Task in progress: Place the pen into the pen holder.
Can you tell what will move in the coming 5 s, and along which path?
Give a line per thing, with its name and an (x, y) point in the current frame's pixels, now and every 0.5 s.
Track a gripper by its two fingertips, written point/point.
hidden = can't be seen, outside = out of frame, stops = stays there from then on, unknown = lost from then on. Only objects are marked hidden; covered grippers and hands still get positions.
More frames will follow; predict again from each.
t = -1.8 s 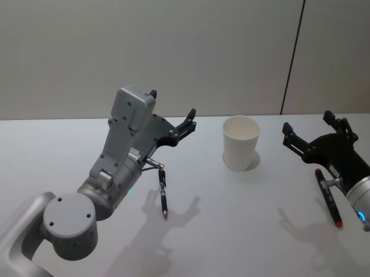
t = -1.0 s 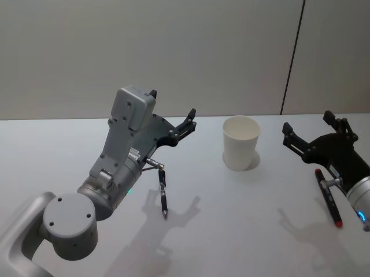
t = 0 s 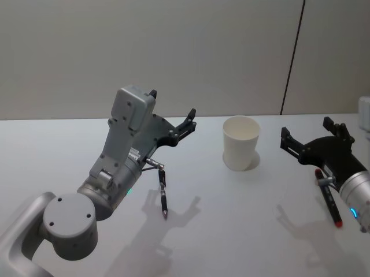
right gripper: (284, 128)/(327, 118) (298, 138)/(340, 129) (313, 148)/(355, 140) (318, 152)/(359, 146) (310, 152)/(350, 148) (307, 157)/(346, 154) (307, 159)/(346, 156) (303, 160)/(341, 157) (302, 162)/(339, 159) (304, 168)/(340, 165) (303, 173)/(339, 170)

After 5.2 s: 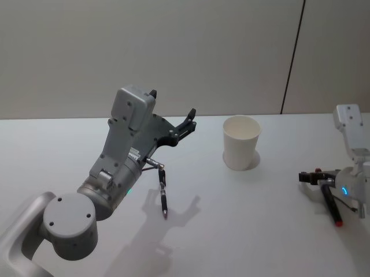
black marker with red ends: (328, 197) (328, 197) (326, 197) (320, 189) (314, 169) (305, 144) (296, 119) (287, 102) (279, 93) (267, 89) (256, 90)
right gripper: (302, 175)/(338, 172) (308, 178)/(332, 175) (311, 179)/(325, 177) (309, 169)/(317, 168) (302, 146)/(310, 144) (294, 118)/(302, 117) (286, 92)/(294, 90) (278, 75)/(287, 73) (271, 66)/(280, 64) (259, 62)/(269, 60) (248, 64)/(258, 62)

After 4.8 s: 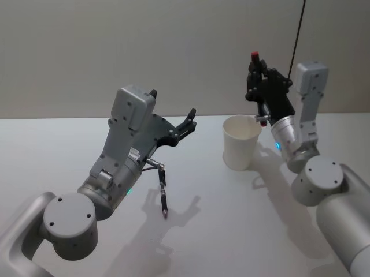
black marker with red ends: (260, 89) (250, 92) (244, 95) (243, 99) (243, 105) (242, 126) (246, 132) stops
right gripper: (252, 63)/(262, 61) (242, 66)/(251, 64) (235, 70)/(246, 67) (233, 75)/(245, 68) (233, 81)/(247, 69) (229, 77)/(255, 66) (227, 76)/(261, 65) (230, 74)/(266, 63) (243, 73)/(280, 62) (266, 76)/(305, 64) (288, 82)/(329, 69)

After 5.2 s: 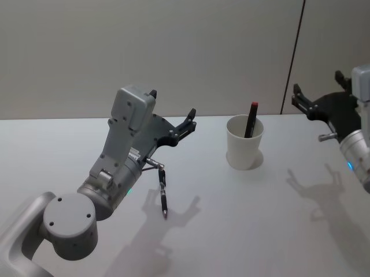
left gripper: (154, 91)/(194, 110) (154, 91)/(194, 110) (154, 91)/(194, 110) (154, 91)/(194, 110) (154, 91)/(194, 110) (154, 92)/(194, 110) (154, 96)/(193, 115) (153, 114)/(192, 129) (153, 132)/(192, 144) (154, 150)/(191, 160) (157, 168)/(192, 178)
right gripper: (296, 85)/(338, 72) (305, 89)/(346, 74) (315, 89)/(356, 72) (319, 92)/(359, 73) stops

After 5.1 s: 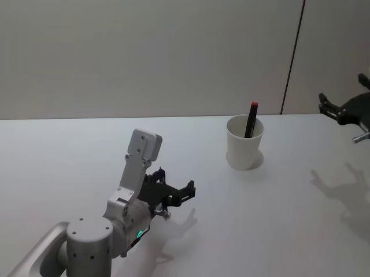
black and clear ballpoint pen: (163, 193) (163, 193) (163, 193) (163, 193) (163, 193) (163, 193) (165, 192) (166, 188) (160, 167) (168, 147) (190, 133)
left gripper: (158, 172)/(192, 182) (155, 186)/(189, 196) (150, 190)/(184, 199) (146, 191)/(180, 200) (148, 191)/(177, 199) (155, 193)/(172, 199) (160, 196)/(168, 199) (159, 193)/(164, 195) (153, 173)/(159, 175) (160, 154)/(166, 157) (180, 140)/(186, 144)

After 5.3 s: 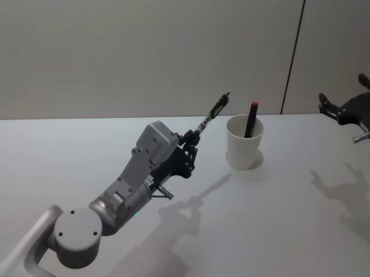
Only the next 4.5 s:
black and clear ballpoint pen: (203, 124) (227, 122) (250, 124) (263, 124) (271, 127) (279, 129) (284, 130) stops
left gripper: (193, 132)/(198, 137) (213, 130)/(219, 136) (233, 132)/(239, 139) (245, 132)/(251, 139) (252, 134)/(257, 142) (259, 136)/(264, 144) (264, 137)/(269, 145) stops
right gripper: (321, 94)/(361, 74) (321, 94)/(361, 74) (321, 94)/(361, 74) (321, 94)/(361, 74) (321, 94)/(361, 74) (321, 94)/(361, 74) (323, 94)/(363, 74) (328, 95)/(367, 75) (333, 103)/(369, 86) (333, 122)/(364, 106)

